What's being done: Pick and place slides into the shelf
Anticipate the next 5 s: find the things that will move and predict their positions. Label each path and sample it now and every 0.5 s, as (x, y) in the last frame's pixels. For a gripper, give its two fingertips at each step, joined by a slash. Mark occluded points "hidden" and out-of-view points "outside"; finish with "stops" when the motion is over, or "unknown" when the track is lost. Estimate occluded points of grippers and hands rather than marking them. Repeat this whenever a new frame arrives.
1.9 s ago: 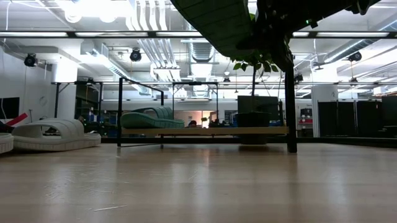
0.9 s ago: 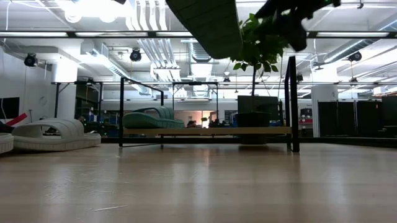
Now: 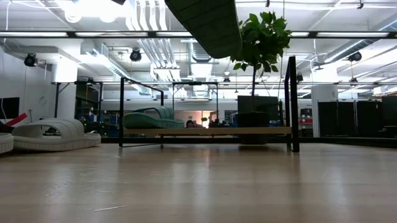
green slide sandal: (202, 15) (200, 20) (195, 37) (195, 58) (197, 71) (197, 82) (194, 87) (192, 90) (191, 89) (194, 90) (193, 95)
robot's left gripper: outside outside (188, 2)/(188, 3) (190, 26)/(190, 28) (192, 38)/(192, 40) (191, 54)/(190, 55) (192, 62)/(191, 63) (187, 68)/(187, 69) (185, 68)/(185, 70) (185, 71)/(185, 73) (190, 83)/(190, 84)

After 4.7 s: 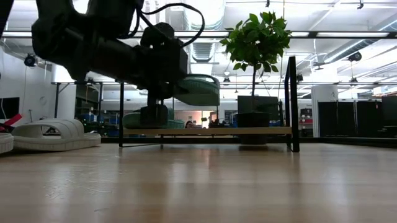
green slide sandal: (195, 91) (192, 98) (189, 104) (186, 110) (184, 115) stops
robot's left gripper: (189, 74)/(189, 76) (190, 81)/(190, 83) (179, 94)/(179, 95) (180, 98)/(180, 100) (180, 98)/(179, 103) (178, 100)/(176, 111) (163, 98)/(160, 107) (170, 75)/(168, 84) (175, 80)/(174, 89) (178, 91)/(176, 100) (181, 95)/(180, 101)

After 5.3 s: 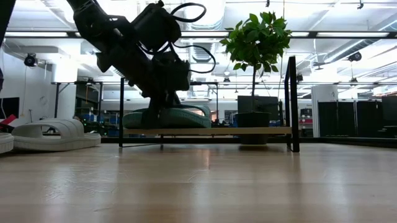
robot's left gripper: (181, 97)/(181, 97) (180, 96)/(180, 96) (178, 97)/(178, 98) (181, 91)/(179, 101) (181, 61)/(181, 72) (170, 44)/(169, 41) (166, 40)/(161, 30) (118, 71)/(114, 66) (83, 78)/(84, 75) (77, 84)/(79, 81) (74, 97)/(74, 93)

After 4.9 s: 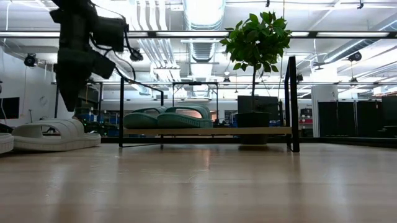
white slide sandal: (56, 136) (55, 136) (54, 136) (51, 136) (48, 136) (46, 135) (49, 131) (46, 112) (52, 94) (70, 75) (99, 61)
robot's left gripper: (75, 93)/(76, 90) (71, 106)/(68, 104) (73, 105)/(71, 103) (68, 107)/(67, 103) (64, 106)/(63, 104) (61, 104)/(61, 104) (67, 93)/(67, 93) (66, 78)/(66, 78) (69, 54)/(69, 54) (84, 39)/(84, 39) (102, 29)/(102, 29)

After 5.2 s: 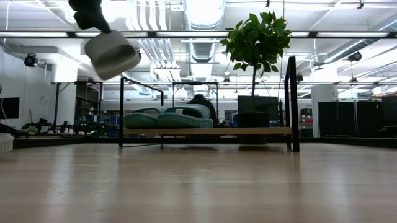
white slide sandal: (112, 55) (144, 31) (175, 19) (194, 15) (208, 13) (214, 15) (216, 10) (222, 7) (225, 8) (229, 9) (232, 11)
robot's left gripper: (115, 21)/(115, 21) (143, 7)/(143, 7) outside outside outside outside outside outside outside outside outside
robot's right gripper: outside outside outside outside/(266, 4) outside/(262, 1) (257, 10)/(258, 18) (255, 14)/(257, 22) (255, 11)/(256, 20) (255, 19)/(255, 20) (255, 21)/(255, 21) (257, 31)/(257, 31)

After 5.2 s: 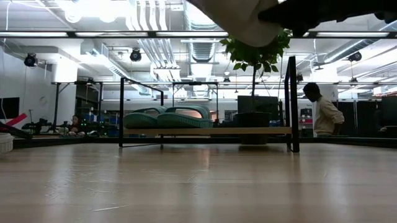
white slide sandal: (236, 8) (272, 2) (319, 1) (342, 0) (341, 0) (330, 3) (330, 1) stops
robot's right gripper: (260, 17)/(260, 18) (285, 0)/(284, 1) outside outside outside outside outside outside outside outside outside

